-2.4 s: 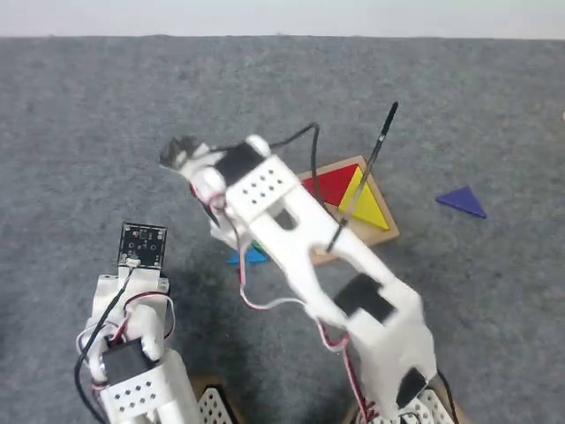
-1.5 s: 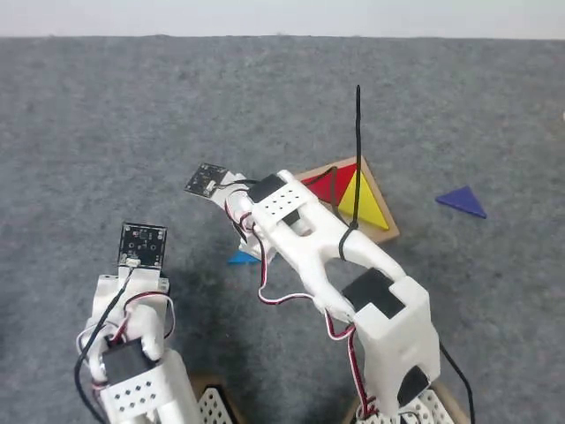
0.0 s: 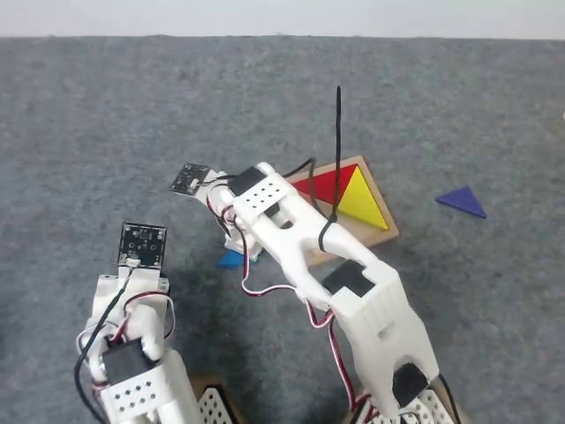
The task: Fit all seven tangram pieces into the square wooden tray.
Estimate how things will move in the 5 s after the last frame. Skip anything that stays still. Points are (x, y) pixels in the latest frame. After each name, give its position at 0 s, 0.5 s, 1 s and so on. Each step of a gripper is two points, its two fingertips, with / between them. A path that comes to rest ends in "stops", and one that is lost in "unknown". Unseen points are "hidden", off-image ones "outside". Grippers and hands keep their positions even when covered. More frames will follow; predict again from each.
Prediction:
green square piece: hidden hidden hidden hidden hidden (346, 227) (347, 225) (349, 220) hidden (355, 201) (355, 201)
square wooden tray: (336, 209) (336, 209) (336, 209) (336, 209) (336, 209) (336, 209) (337, 208) (340, 201) (343, 191) stops
large red triangle: (328, 185) (328, 185) (328, 185) (328, 185) (328, 185) (328, 185) (327, 184) (326, 178) (323, 171) stops
large yellow triangle: (362, 201) (362, 201) (362, 201) hidden hidden hidden hidden hidden hidden (358, 171) (358, 171)
orange parallelogram: hidden hidden hidden hidden (304, 206) (304, 206) (304, 205) (308, 203) (314, 201) stops
right gripper: (248, 247)/(267, 226) (265, 236)/(285, 215) (282, 225)/(302, 203) (303, 228)/(323, 206) (324, 231)/(343, 209) (337, 234)/(355, 213) (339, 233)/(358, 212) (342, 223)/(360, 202) (349, 209)/(367, 190) (364, 208)/(378, 192) (367, 200)/(378, 187)

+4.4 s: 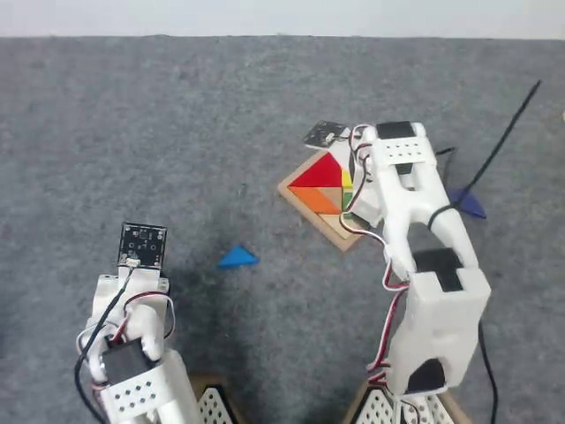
green square piece: (355, 201) (355, 201) (355, 201) (355, 201) (356, 201) (356, 201) (356, 201) (356, 201) (357, 218) (359, 239) (359, 247)
square wooden tray: (343, 191) (343, 191) (343, 191) (343, 191) (343, 192) (343, 192) (343, 192) (343, 192) (348, 206) (354, 224) (355, 231)
large red triangle: (323, 171) (323, 171) (323, 171) (323, 171) (324, 171) (324, 171) (324, 171) (324, 171) (334, 183) (346, 198) (349, 204)
large yellow triangle: (358, 171) (358, 171) (358, 171) (358, 171) (359, 172) (359, 172) (359, 172) (359, 172) (368, 192) (378, 216) (381, 224)
orange parallelogram: (314, 201) (314, 201) (314, 201) (314, 201) (315, 201) (315, 201) (315, 201) (315, 201) (320, 209) (324, 220) (323, 224)
right gripper: (364, 209)/(379, 193) (364, 201)/(376, 187) (378, 196)/(388, 186) (388, 193)/(396, 185) (386, 210)/(395, 202) (384, 200)/(393, 193) (385, 194)/(394, 187) (386, 193)/(395, 186) (386, 210)/(395, 203) (386, 229)/(395, 223) (395, 234)/(405, 230)

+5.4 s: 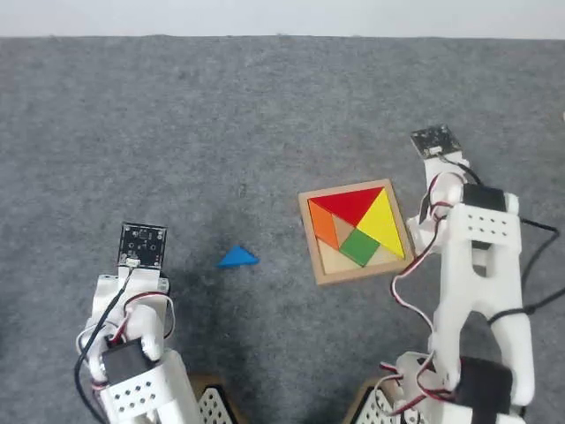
purple triangle: hidden hidden hidden (463, 201) hidden hidden (427, 174) (426, 173) hidden hidden hidden
right gripper: (430, 232)/(441, 230) (433, 231)/(443, 229) (449, 202)/(462, 192) (458, 205)/(480, 185) (450, 210)/(476, 185) (448, 204)/(469, 184) (448, 195)/(463, 181) (421, 193)/(433, 181) (418, 189)/(434, 173) (415, 185)/(435, 166) (427, 195)/(449, 174)

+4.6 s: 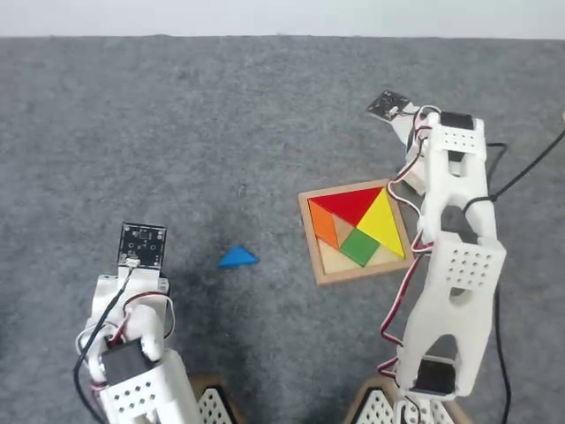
purple triangle: hidden hidden hidden (458, 220) (458, 220) hidden hidden hidden (458, 237) (466, 236) (440, 238)
right gripper: (415, 185)/(435, 164) (431, 197)/(453, 177) (446, 209)/(470, 189) (462, 222)/(487, 201) (453, 224)/(482, 204) (450, 242)/(478, 222) (446, 242)/(474, 222) (442, 241)/(471, 223) (445, 240)/(469, 227) (453, 238)/(476, 227) (427, 239)/(450, 228)

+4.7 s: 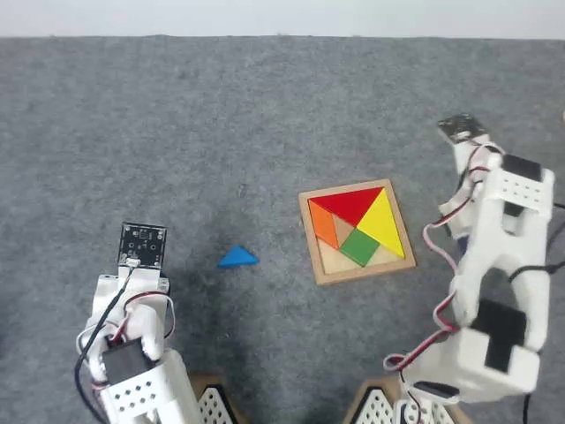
purple triangle: (471, 236) (420, 240) (369, 244) (341, 251) (325, 256) (331, 252) (325, 252) (325, 252) hidden hidden hidden
right gripper: (457, 237)/(480, 227) (407, 241)/(429, 229) (357, 246)/(378, 232) (335, 256)/(350, 238) (326, 265)/(331, 243) (338, 263)/(330, 241) (328, 262)/(333, 237) (306, 251)/(338, 240) (301, 254)/(326, 250) (310, 253)/(334, 250) (314, 248)/(337, 246)

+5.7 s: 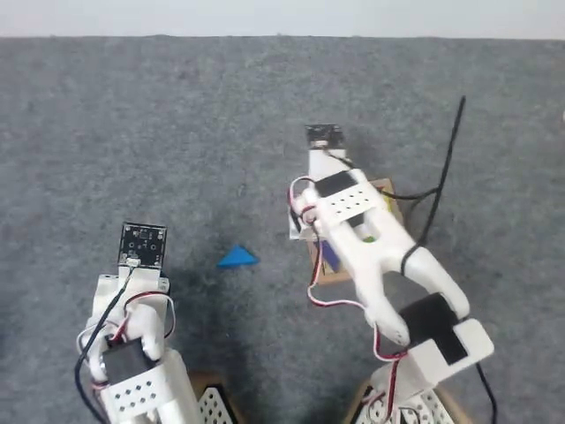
right gripper: (320, 241)/(343, 239) (311, 244)/(334, 241) (303, 247)/(326, 243) (308, 255)/(331, 249) (321, 260)/(343, 254) (325, 248)/(347, 242) (310, 246)/(332, 238) (313, 249)/(335, 241) (320, 255)/(342, 248) (357, 251)/(380, 247) (402, 244)/(425, 243)

